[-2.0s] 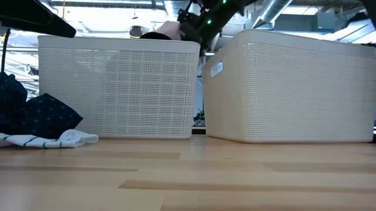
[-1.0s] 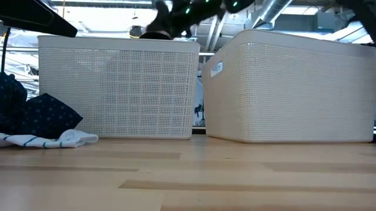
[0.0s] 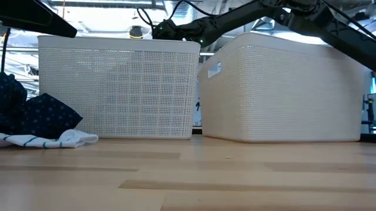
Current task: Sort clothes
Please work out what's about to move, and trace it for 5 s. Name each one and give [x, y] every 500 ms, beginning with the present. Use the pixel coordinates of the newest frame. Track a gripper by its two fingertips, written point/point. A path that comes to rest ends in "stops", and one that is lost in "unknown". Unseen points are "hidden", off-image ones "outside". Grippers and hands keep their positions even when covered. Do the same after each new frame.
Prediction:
white striped sock: [47, 139] [47, 139] [47, 139] [47, 139] [47, 139] [47, 140] [51, 138] [42, 45] [64, 25] [76, 13] hidden
robot's left gripper: [79, 29]/[54, 17] [77, 31]/[50, 18] [75, 33]/[44, 21] [59, 86]/[27, 93] [36, 118]/outside [27, 151]/outside [30, 148]/[29, 148] [72, 37]/[72, 37] [84, 0]/[84, 0] outside outside
robot's right gripper: [136, 98]/[147, 101] [128, 42]/[139, 49] outside/[146, 10] outside outside/[170, 4] outside outside outside outside outside outside

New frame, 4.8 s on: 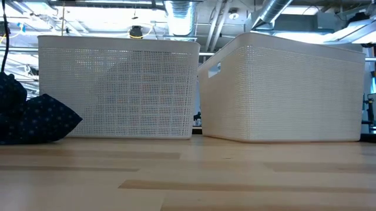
white striped sock: hidden [105, 2] hidden hidden hidden [205, 26] hidden hidden hidden hidden hidden
robot's left gripper: outside outside outside outside [47, 17]/[25, 9] [33, 27]/[7, 20] [20, 48]/outside [2, 65]/outside outside outside outside
robot's right gripper: outside outside outside outside [155, 6]/[155, 6] [208, 26]/[208, 26] [242, 60]/[242, 60] [252, 81]/[252, 81] [253, 86]/[253, 86] [247, 85]/[253, 85] [242, 73]/[249, 75]

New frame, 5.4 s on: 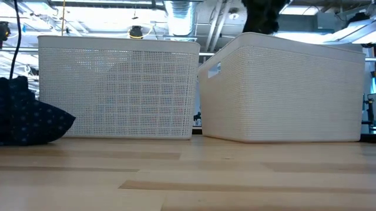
navy patterned garment: [28, 115] [32, 111] [48, 113] [58, 117] [60, 119] [59, 120] [59, 121] [61, 106] [77, 70] [102, 38] [118, 29]
robot's left gripper: outside outside outside [19, 77]/[15, 76] [28, 80]/[25, 79] [22, 80]/[18, 79] [34, 74]/[30, 73] [43, 65]/[39, 63] [70, 8]/[66, 5] outside outside
robot's right gripper: [241, 40]/[248, 46] [238, 25]/[243, 34] outside/[225, 2] [203, 21]/[191, 35] [135, 69]/[131, 68] [101, 104]/[104, 90] [77, 161]/[80, 146] [93, 118]/[93, 117] [104, 45]/[104, 45] outside outside

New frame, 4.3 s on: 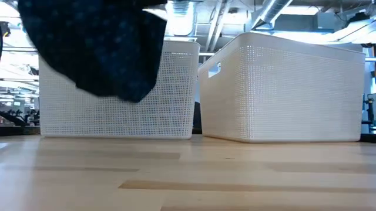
navy patterned garment: [95, 42] [111, 32] [128, 23] [144, 13] [134, 26] [125, 39] hidden hidden hidden hidden hidden
robot's left gripper: outside outside outside outside [136, 15]/[136, 15] [122, 30]/[121, 30] [114, 42]/[114, 43] [111, 77]/[109, 77] [115, 79]/[113, 79] [114, 55]/[112, 54] [95, 10]/[92, 5]
robot's right gripper: [115, 7]/[115, 7] outside outside outside outside [141, 12]/[141, 12] [136, 32]/[136, 32] [137, 60]/[137, 60] [136, 80]/[136, 80] [134, 60]/[137, 62] outside/[151, 5]

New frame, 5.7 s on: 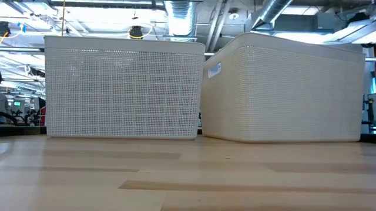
beige woven basket: [281, 90] [281, 90] [281, 90] [281, 90] [281, 90] [281, 90] [281, 90] [279, 91] [275, 93] stops
robot's left gripper: outside outside outside outside outside outside outside [75, 0]/outside [87, 12]/outside outside [87, 8]/outside
robot's right gripper: outside outside outside outside outside outside outside [326, 22]/[312, 28] [310, 36]/[300, 42] [306, 46]/[297, 51] [305, 50]/[297, 55]

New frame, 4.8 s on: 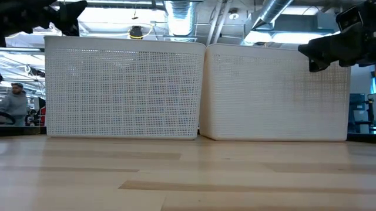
white perforated basket: [123, 88] [123, 87] [115, 84] stops
robot's left gripper: [87, 2]/outside [80, 2]/outside outside outside outside [22, 36]/outside [24, 46]/outside stops
robot's right gripper: [306, 47]/[297, 52] [305, 51]/[296, 56] [305, 51]/[296, 56] [305, 51]/[297, 56] [306, 53]/[297, 59] [306, 55]/[297, 60] [304, 58]/[296, 63] stops

